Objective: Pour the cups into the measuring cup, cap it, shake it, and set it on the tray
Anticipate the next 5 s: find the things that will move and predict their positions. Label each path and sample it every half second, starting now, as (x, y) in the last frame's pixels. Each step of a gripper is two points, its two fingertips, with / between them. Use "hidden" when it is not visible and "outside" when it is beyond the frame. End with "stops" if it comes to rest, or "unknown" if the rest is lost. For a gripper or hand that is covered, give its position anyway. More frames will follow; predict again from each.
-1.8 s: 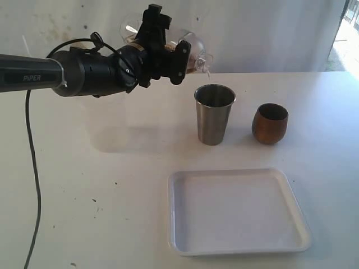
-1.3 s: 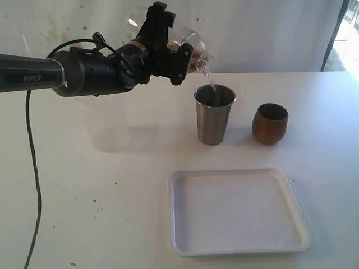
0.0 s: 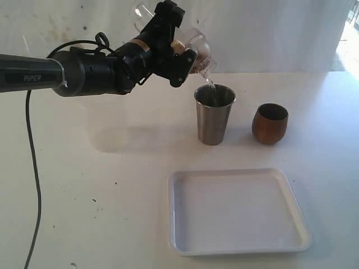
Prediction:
clear plastic shaker with lid: (172, 35) (173, 33) (173, 32) (174, 31) (175, 30) (176, 28) (176, 28) (176, 28) (176, 26) (175, 24) (175, 23)
robot's left gripper: (185, 10)/(171, 43) (186, 8)/(171, 41) (187, 4)/(172, 37) (189, 4)/(173, 36) (190, 1)/(174, 33) outside/(174, 31) outside/(174, 31) outside/(174, 30) outside/(175, 29) outside/(172, 30) outside/(172, 24)

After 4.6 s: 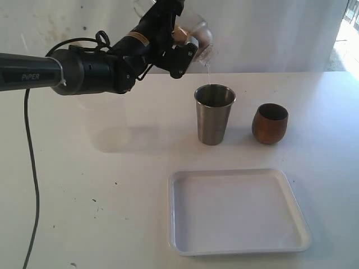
clear plastic shaker with lid: (174, 24) (175, 23) (175, 23) (175, 23) (175, 23) (175, 23) (175, 23) (175, 23) (171, 24) (167, 25) (177, 32)
robot's left gripper: outside/(172, 27) outside/(172, 24) outside/(172, 24) outside/(172, 24) outside/(172, 24) outside/(172, 24) outside/(172, 24) outside/(172, 24) outside/(169, 25) (137, 19)/(153, 54) (162, 23)/(194, 38)

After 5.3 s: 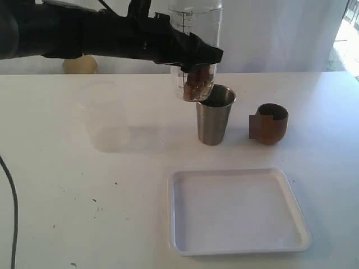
clear plastic shaker with lid: (195, 40) (222, 114) (256, 158) (267, 161) (268, 161) (264, 160) (264, 159) (259, 159) (256, 158) stops
robot's left gripper: (196, 39)/(223, 52) (234, 113)/(245, 151) (264, 173)/(275, 215) (271, 157)/(284, 195) (270, 160)/(283, 197) (262, 158)/(274, 201) (261, 159)/(272, 203) (250, 155)/(261, 196) (241, 160)/(249, 200) (220, 153)/(220, 195) (186, 136)/(186, 137)

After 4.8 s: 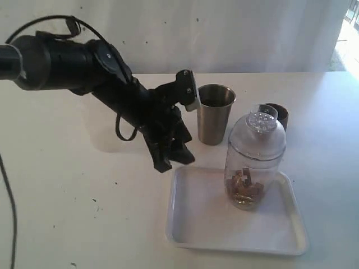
robot's left gripper: (193, 142)/(195, 163) (147, 102)/(147, 102) outside (17, 172)/(17, 173) (21, 182)/(21, 182) outside outside outside stops

